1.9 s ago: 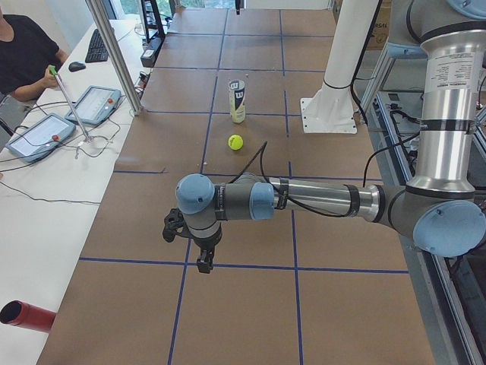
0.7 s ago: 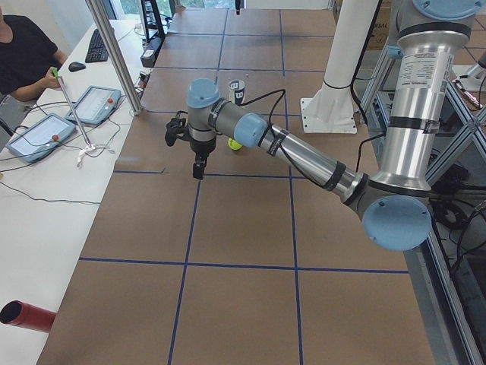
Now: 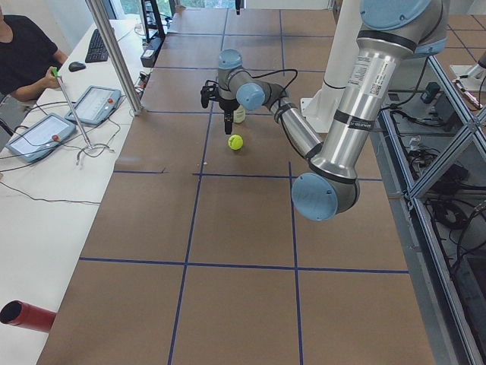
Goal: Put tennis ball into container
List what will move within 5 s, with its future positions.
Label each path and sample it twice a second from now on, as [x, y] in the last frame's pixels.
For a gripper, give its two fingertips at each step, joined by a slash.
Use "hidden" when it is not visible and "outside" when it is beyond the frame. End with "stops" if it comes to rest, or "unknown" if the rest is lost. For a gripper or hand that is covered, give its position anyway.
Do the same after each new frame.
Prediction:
yellow tennis ball: [235, 142] [235, 142] [235, 142] [235, 142] [235, 142] [235, 142] [235, 142] [229, 119] [222, 95] [228, 76] [231, 72]
reacher stick with green handle: [74, 113] [74, 113] [74, 113] [74, 113] [73, 111] [72, 110] [79, 103] [83, 100] [87, 97] stops
robot's left gripper: [228, 134]/[229, 118] [234, 141]/[234, 126] [236, 146]/[237, 132] [236, 149]/[237, 135] [234, 150]/[235, 136] [234, 150]/[235, 136] [234, 150]/[235, 137] [228, 136]/[230, 126] [220, 104]/[221, 94] [228, 78]/[227, 68] [231, 79]/[229, 70]

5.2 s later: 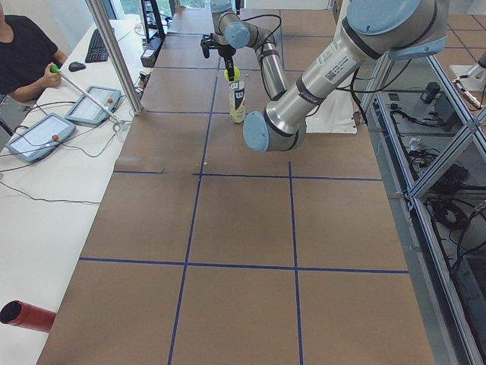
yellow tennis ball: [232, 75] [234, 80] [235, 86] [237, 90] hidden hidden [237, 90] stops
reacher stick with green handle: [88, 96] [88, 96] [87, 97] [86, 97] [84, 97] [82, 97] [79, 106] [77, 109] [75, 112] [74, 113] [78, 110]
robot's left gripper: [232, 81]/[230, 72] [235, 83]/[233, 74] [236, 84]/[234, 71] [240, 83]/[238, 68] [218, 94]/[220, 79] [185, 150]/[191, 131] [172, 241]/[184, 216] [197, 295]/[207, 264] [206, 302]/[211, 271] [207, 291]/[210, 262] [210, 286]/[213, 257]

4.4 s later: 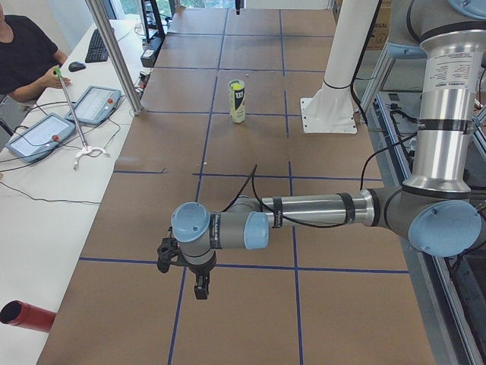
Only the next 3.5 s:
reacher stick with green handle: [74, 114] [78, 110] [82, 107] [85, 105] [88, 104] stops
robot's left gripper: [206, 292]/[209, 263] [210, 289]/[213, 260] [211, 277]/[214, 248] [212, 272]/[214, 243] [212, 271]/[215, 242] [211, 272]/[216, 244] stops

